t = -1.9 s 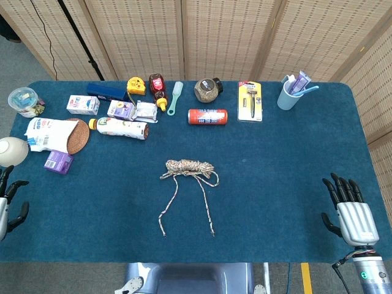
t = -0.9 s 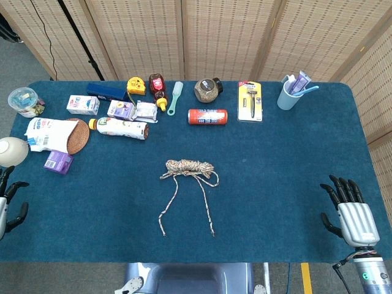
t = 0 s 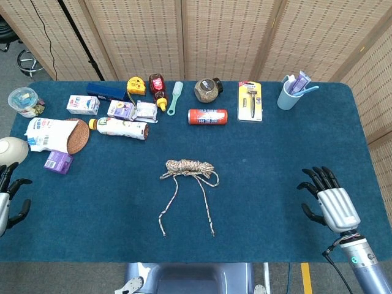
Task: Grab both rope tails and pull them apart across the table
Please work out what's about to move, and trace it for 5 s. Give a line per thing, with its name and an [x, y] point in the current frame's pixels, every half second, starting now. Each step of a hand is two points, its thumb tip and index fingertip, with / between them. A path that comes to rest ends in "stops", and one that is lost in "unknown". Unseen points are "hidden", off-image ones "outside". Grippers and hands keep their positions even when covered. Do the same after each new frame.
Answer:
left robot hand: [28, 200]/[32, 182] [29, 200]/[33, 182] [30, 198]/[34, 180] [29, 194]/[34, 176] [27, 190]/[31, 172] [27, 188]/[32, 170] [26, 189]/[30, 171] [25, 190]/[29, 172] stops
right robot hand: [303, 205]/[298, 188] [302, 204]/[298, 189] [289, 202]/[285, 190] [266, 200]/[261, 191] [239, 201]/[233, 194] [227, 206]/[221, 200] [212, 211]/[206, 207] [206, 213]/[201, 210] stops

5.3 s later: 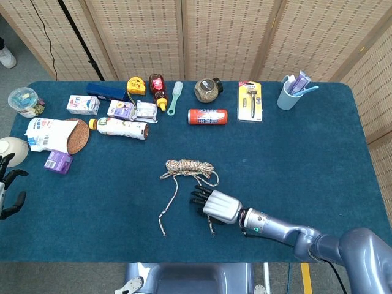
left robot hand: [23, 192]/[28, 175] [24, 193]/[28, 175] [24, 193]/[28, 175] [24, 193]/[28, 175] [24, 192]/[28, 174] [30, 191]/[36, 174] [49, 190]/[56, 176] [82, 192]/[90, 183] [114, 198]/[123, 191] [130, 205]/[138, 200] [140, 210]/[148, 205]
right robot hand: [205, 214]/[202, 213] [204, 214]/[201, 213] [205, 215]/[203, 213] [206, 215]/[204, 213] [207, 215]/[204, 214] [209, 211]/[207, 209] [218, 204]/[216, 202] [229, 200]/[227, 196] [232, 200]/[230, 196] stops

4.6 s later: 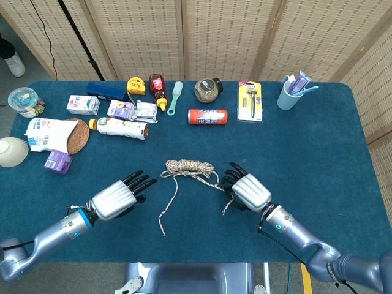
left robot hand: [133, 206]/[141, 202] [142, 211]/[150, 206] [149, 212]/[157, 207] [157, 213]/[164, 208] [164, 213]/[169, 208] [167, 211]/[172, 208] [169, 208]/[172, 206] [171, 208]/[173, 206] [171, 209]/[174, 207] [170, 209]/[173, 207] [166, 207]/[169, 205]
right robot hand: [233, 201]/[231, 197] [235, 201]/[233, 197] [237, 200]/[235, 196] [239, 198]/[237, 194] [241, 197]/[239, 193] [242, 196]/[240, 192] [244, 196]/[241, 192] [245, 195]/[243, 192] stops

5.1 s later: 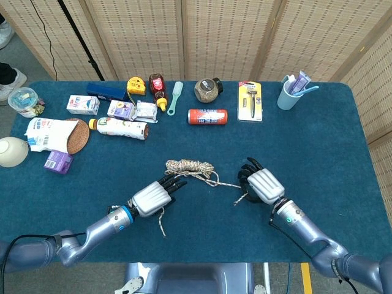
beige bundled rope: [193, 175] [192, 173] [190, 172] [189, 171] [187, 168] [185, 164] [185, 160] [185, 158] [186, 159] [187, 162] [185, 166]
left robot hand: [164, 206]/[168, 205] [148, 194]/[151, 191] [136, 189]/[139, 185] [120, 180]/[122, 176] [92, 167]/[92, 164] [62, 158]/[61, 155] [43, 153]/[42, 149] [35, 150]/[35, 147] [71, 151]/[71, 148] [122, 157]/[124, 152] [123, 166]/[138, 124]
right robot hand: [247, 194]/[244, 190] [249, 192]/[247, 188] [252, 190]/[251, 186] [260, 185]/[259, 182] [277, 177]/[276, 174] [294, 172]/[294, 168] [308, 170]/[309, 166] [313, 170]/[314, 166] [291, 172]/[291, 168] [266, 175]/[266, 170] [273, 175]/[264, 138]

